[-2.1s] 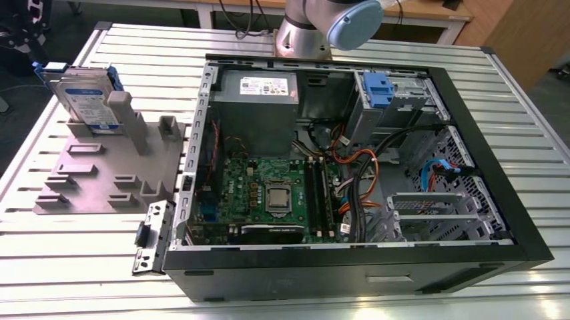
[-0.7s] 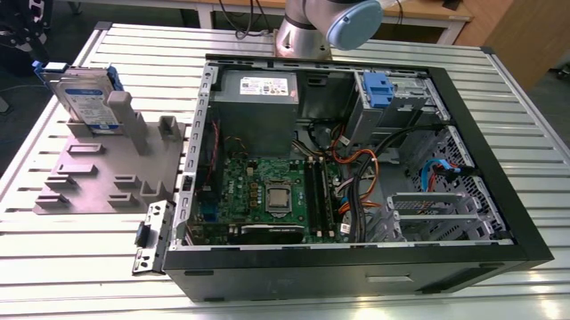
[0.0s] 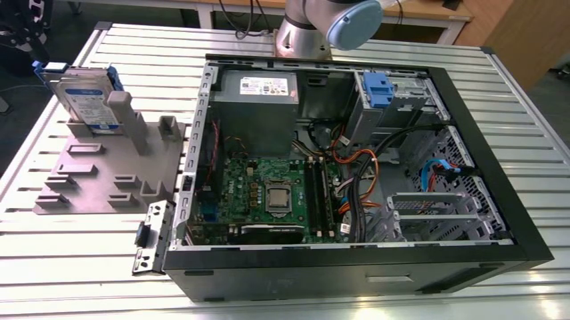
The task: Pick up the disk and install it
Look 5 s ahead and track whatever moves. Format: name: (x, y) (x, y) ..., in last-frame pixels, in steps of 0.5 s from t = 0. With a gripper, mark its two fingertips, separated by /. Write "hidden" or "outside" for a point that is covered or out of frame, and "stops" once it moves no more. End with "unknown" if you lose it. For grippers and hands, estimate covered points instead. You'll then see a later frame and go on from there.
gripper: (44, 59)/(43, 59) (43, 59)/(43, 60) (45, 59)/(44, 59) (50, 55)/(40, 63) (55, 53)/(36, 67) (55, 56)/(39, 70) (55, 57)/(40, 71) (57, 55)/(42, 70) (58, 56)/(43, 71) (61, 59)/(47, 74) (62, 60)/(49, 75)

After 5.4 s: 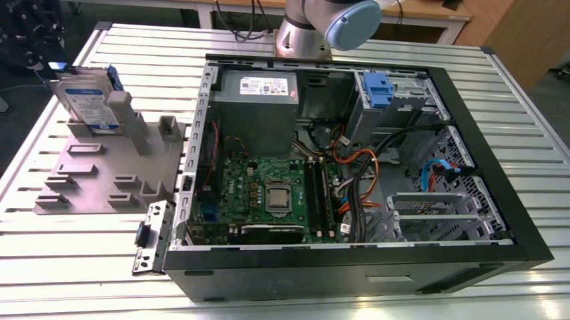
gripper: (64, 62)/(50, 77) (65, 67)/(52, 82) (65, 71)/(53, 86) (65, 74)/(54, 89) (66, 76)/(55, 91) stops

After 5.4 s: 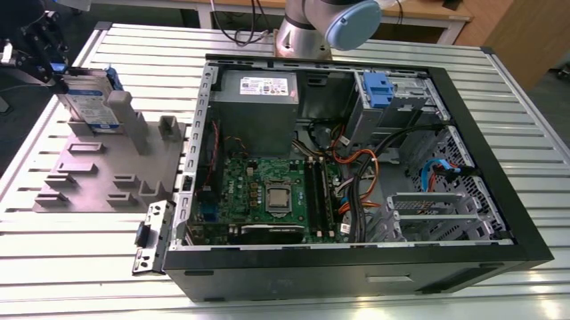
gripper: (67, 80)/(60, 91) (67, 80)/(60, 91) (67, 80)/(60, 91) (66, 78)/(59, 89) (65, 77)/(58, 88) (64, 75)/(57, 86) (63, 73)/(56, 84) stops

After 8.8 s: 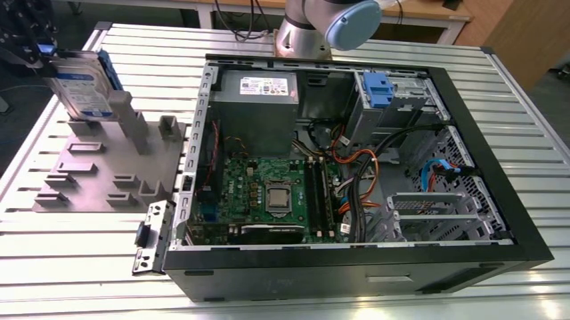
hard disk in blue caddy: (80, 83) (80, 81) (79, 80) (78, 79) (78, 78) (77, 76) (76, 75) (76, 74) (75, 73) stops
gripper: (57, 64)/(49, 75) (56, 63)/(49, 74) (55, 61)/(48, 72) (54, 59)/(46, 70) (53, 58)/(45, 69) (52, 56)/(44, 67) (51, 55)/(43, 66) (51, 54)/(43, 65) (49, 52)/(41, 63) stops

